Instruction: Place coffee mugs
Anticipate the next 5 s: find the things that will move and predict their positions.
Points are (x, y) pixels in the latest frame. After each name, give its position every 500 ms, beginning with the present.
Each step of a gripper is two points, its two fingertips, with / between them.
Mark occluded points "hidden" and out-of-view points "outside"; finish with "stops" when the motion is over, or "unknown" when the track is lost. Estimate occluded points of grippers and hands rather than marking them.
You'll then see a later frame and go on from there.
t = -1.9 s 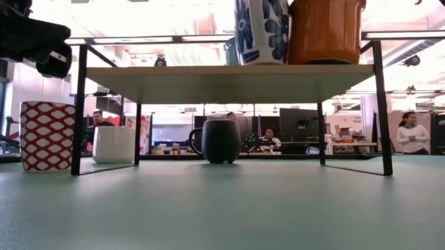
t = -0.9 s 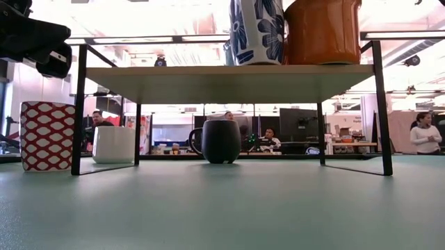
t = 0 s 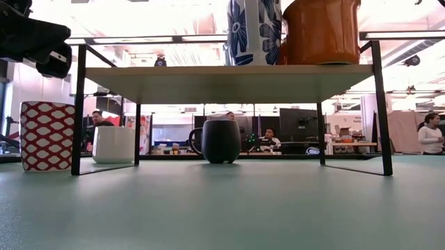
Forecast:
robot's left gripper: (65, 30)/(65, 30) (65, 30)/(65, 30) (65, 30)/(65, 30) (65, 30)/(65, 30) (68, 34)/(68, 34) (73, 34)/(73, 34) (82, 12)/(82, 12) (92, 10)/(92, 10) (119, 27)/(119, 27) (116, 64)/(116, 64) (120, 91)/(123, 89)
robot's right gripper: outside/(266, 3) outside outside outside outside outside outside outside stops

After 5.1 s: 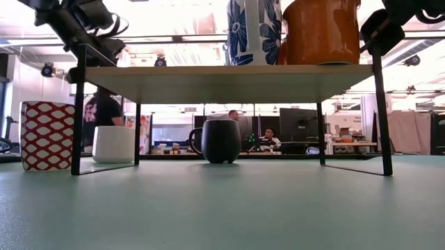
robot's left gripper: (119, 95)/(123, 92) (115, 107)/(120, 104) (119, 121)/(123, 119) (132, 119)/(137, 117) (160, 107)/(161, 106) (191, 106)/(188, 106) (204, 111)/(199, 113) (214, 120)/(208, 123) (215, 122)/(213, 123) (211, 124)/(210, 125) (210, 124)/(208, 125)

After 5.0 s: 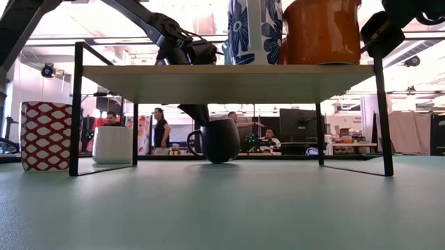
black rounded mug: (218, 141) (220, 141) (216, 135) (205, 111) (186, 84) (178, 60) (174, 49) (174, 51) (177, 54) stops
robot's left gripper: (210, 124)/(208, 125) (216, 128)/(213, 129) (211, 128)/(211, 128) (196, 106)/(196, 106) (175, 74)/(174, 74) (158, 50)/(157, 50) (149, 40)/(148, 40) (154, 45)/(150, 44) (164, 34)/(152, 31) (173, 35)/(161, 31) (174, 43)/(168, 40)

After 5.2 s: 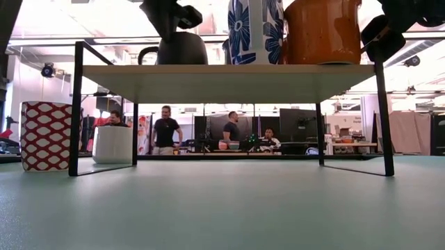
black rounded mug: (181, 56) (185, 53) (189, 48) (181, 46) (174, 45) (173, 49) (172, 51) stops
robot's left gripper: (172, 42)/(170, 42) (166, 43)/(164, 43) (166, 42)/(164, 42) (155, 38)/(153, 38) (150, 37)/(146, 37) (159, 25)/(144, 24) (160, 22)/(143, 18) (176, 21)/(164, 15) (198, 12)/outside (187, 33)/(191, 24) (184, 40)/(186, 36)

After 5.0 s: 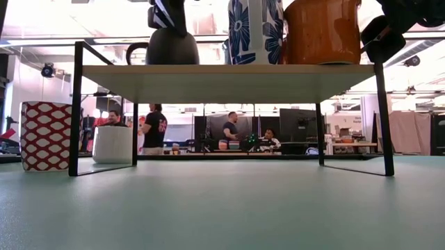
black rounded mug: (171, 52) (177, 47) (180, 37) (171, 36) (161, 35) (161, 35) (161, 35) (168, 36) (181, 36) (192, 39) (194, 48)
robot's left gripper: (184, 40)/(186, 36) (179, 30)/(179, 29) (157, 23)/(156, 22) (143, 13)/(142, 12) (139, 18)/(135, 16) (151, 10)/(136, 1) (156, 3)/outside (156, 24)/(142, 13) (163, 29)/(162, 28) (170, 32)/(168, 32) (173, 39)/(171, 39)

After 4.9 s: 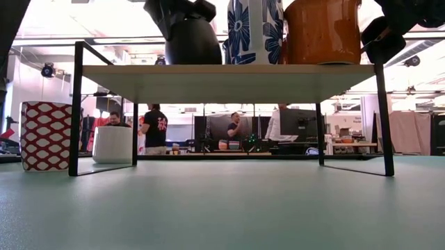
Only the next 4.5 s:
black rounded mug: (194, 47) (193, 50) (194, 52) (197, 53) (201, 54) stops
robot's left gripper: (173, 39)/(171, 38) (174, 43)/(172, 42) (176, 45)/(171, 44) (193, 49)/(179, 47) (188, 41)/(174, 38) (167, 32)/(156, 27) (117, 68)/(105, 65) (90, 96)/(78, 93) (84, 114)/(73, 109) (73, 128)/(63, 124)

